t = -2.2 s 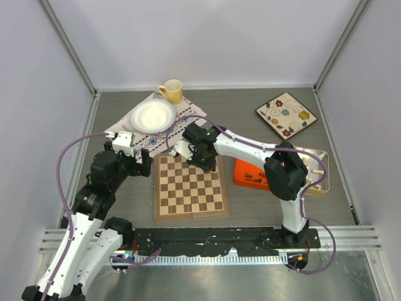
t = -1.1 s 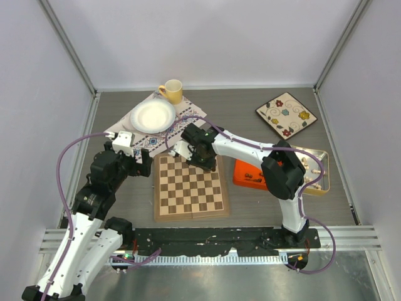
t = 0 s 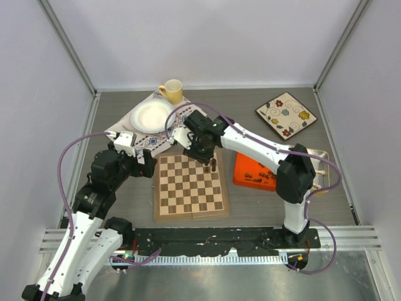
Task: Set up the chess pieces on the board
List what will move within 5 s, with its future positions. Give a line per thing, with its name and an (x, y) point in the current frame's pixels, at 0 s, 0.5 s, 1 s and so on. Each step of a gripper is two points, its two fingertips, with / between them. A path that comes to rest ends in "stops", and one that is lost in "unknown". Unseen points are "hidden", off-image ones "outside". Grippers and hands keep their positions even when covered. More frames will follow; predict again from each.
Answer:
dark chess pawn: (261, 165) (261, 165) (261, 165) (261, 165) (261, 164) (259, 154) (248, 144) hidden hidden hidden (222, 157)
robot's left gripper: (134, 154)/(156, 159) (160, 152)/(176, 154) (169, 155)/(183, 156) (170, 157)/(183, 158) (170, 157)/(183, 159) (189, 163)/(200, 170) (224, 144)/(236, 148) (237, 143)/(248, 146) (241, 139)/(245, 140) (236, 143)/(237, 143) (220, 164)/(221, 165)
robot's right gripper: (202, 162)/(204, 156) (243, 149)/(247, 144) (257, 156)/(262, 152) (258, 164)/(263, 160) (258, 165)/(262, 163) (256, 152)/(259, 151) (246, 136)/(248, 138) (242, 137)/(244, 139) (241, 138)/(243, 140) (240, 137)/(245, 142) (241, 163)/(243, 153)

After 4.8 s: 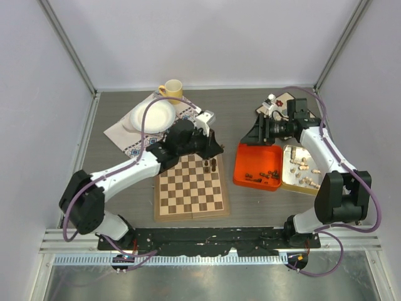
dark chess pawn: (222, 147) (222, 168) (222, 181) (223, 179) (220, 172) (211, 161) (206, 156) (206, 156) (206, 155) (207, 155) (200, 151)
robot's left gripper: (222, 149)/(223, 150) (219, 179)/(219, 180) (220, 182)/(220, 182) (222, 179)/(222, 180) (207, 164)/(214, 174) (200, 147)/(207, 169) (203, 149)/(207, 166) (205, 151)/(207, 161) (205, 153)/(207, 159) (206, 154)/(206, 156) (191, 143)/(192, 144)
robot's right gripper: (241, 142)/(247, 144) (236, 178)/(231, 163) (227, 183)/(222, 171) (223, 180)/(222, 177) (222, 176)/(221, 173) (211, 159)/(211, 156) (209, 158)/(208, 156) (208, 159)/(208, 156) (208, 159)/(207, 156) (210, 163)/(207, 155) (240, 154)/(246, 142)

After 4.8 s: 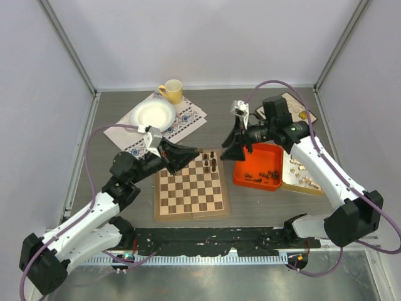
dark chess pawn: (200, 151) hidden hidden hidden hidden hidden hidden hidden hidden (207, 176) (207, 176)
robot's left gripper: (197, 149)/(198, 151) (193, 155)/(194, 155) (203, 171)/(204, 170) (204, 173)/(206, 173) (206, 175)/(208, 175) (207, 175)/(209, 175) (206, 175)/(209, 175) (203, 176)/(211, 175) (194, 167)/(216, 167) (174, 154)/(194, 158) (181, 139)/(200, 143)
robot's right gripper: (221, 157)/(223, 145) (248, 154)/(255, 143) (256, 153)/(263, 143) (255, 154)/(263, 145) (255, 155)/(262, 145) (255, 155)/(262, 145) (255, 155)/(262, 145) (255, 155)/(262, 145) (256, 160)/(262, 149) (264, 163)/(268, 150) (268, 161)/(268, 151)

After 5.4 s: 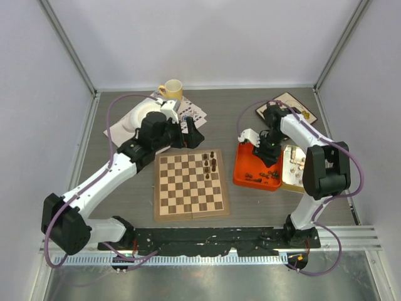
dark chess pawn: (270, 172) hidden hidden hidden (253, 157) (253, 157) (255, 147) (254, 140) (247, 140) (241, 140) (241, 140)
dark chess piece: (264, 175) (263, 175) (263, 173) (261, 169) (258, 162) stops
dark chess piece: (275, 176) (275, 176) hidden (266, 164) stops
robot's left gripper: (184, 135)/(203, 137) (187, 134)/(206, 135) (185, 137)/(204, 137) (187, 138)/(205, 137) (187, 140)/(205, 139) (186, 140)/(204, 139) (187, 141)/(204, 141) (194, 146)/(208, 147) (216, 146)/(233, 149) (228, 142)/(243, 145) (236, 141)/(246, 144)
robot's right gripper: (267, 167)/(268, 160) (272, 175)/(273, 169) (270, 173)/(271, 171) (253, 159)/(254, 155) (248, 154)/(251, 150) (250, 160)/(252, 157) (251, 153)/(252, 152) (249, 134)/(250, 134) (241, 138)/(242, 139) stops

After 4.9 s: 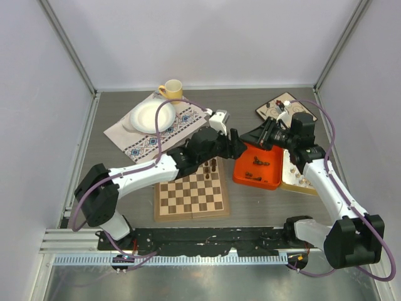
dark chess pawn: (241, 140) hidden (222, 160) (224, 163) (224, 163) (222, 164) hidden hidden hidden hidden hidden
robot's left gripper: (234, 143)/(246, 146) (240, 143)/(243, 144) (220, 161)/(222, 164) (224, 163)/(225, 167) (224, 163)/(226, 166) (207, 155)/(219, 173) (147, 148)/(168, 150) (134, 155)/(156, 156) stops
robot's right gripper: (241, 137)/(242, 138) (241, 139)/(242, 140) (235, 146)/(240, 144) (226, 160)/(227, 158) (224, 161)/(225, 160) (224, 159)/(225, 158) (213, 185)/(213, 183) (210, 186)/(210, 184) (208, 184)/(208, 183) (208, 183)/(208, 182) (206, 183)/(207, 179)

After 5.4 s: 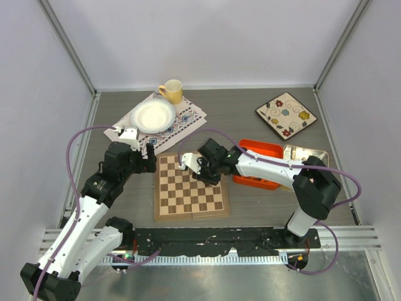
dark chess piece: hidden hidden hidden hidden hidden (258, 162) (258, 162) (257, 161) (255, 160) (250, 159) (248, 158)
robot's left gripper: (133, 156)/(155, 157) (133, 156)/(156, 158) (133, 156)/(156, 158) (133, 156)/(156, 158) (133, 156)/(156, 158) (147, 156)/(167, 157) (165, 156)/(181, 157) (167, 159)/(182, 160) (176, 160)/(187, 163) (208, 155)/(218, 163) (235, 147)/(242, 150)
robot's right gripper: (205, 183)/(206, 178) (206, 183)/(207, 180) (207, 183)/(207, 181) (207, 184)/(208, 181) (206, 184)/(207, 176) (227, 158)/(230, 150) (262, 166)/(266, 158) (264, 169)/(265, 162) (264, 166)/(264, 165) (258, 163)/(258, 161) (253, 159)/(253, 158)

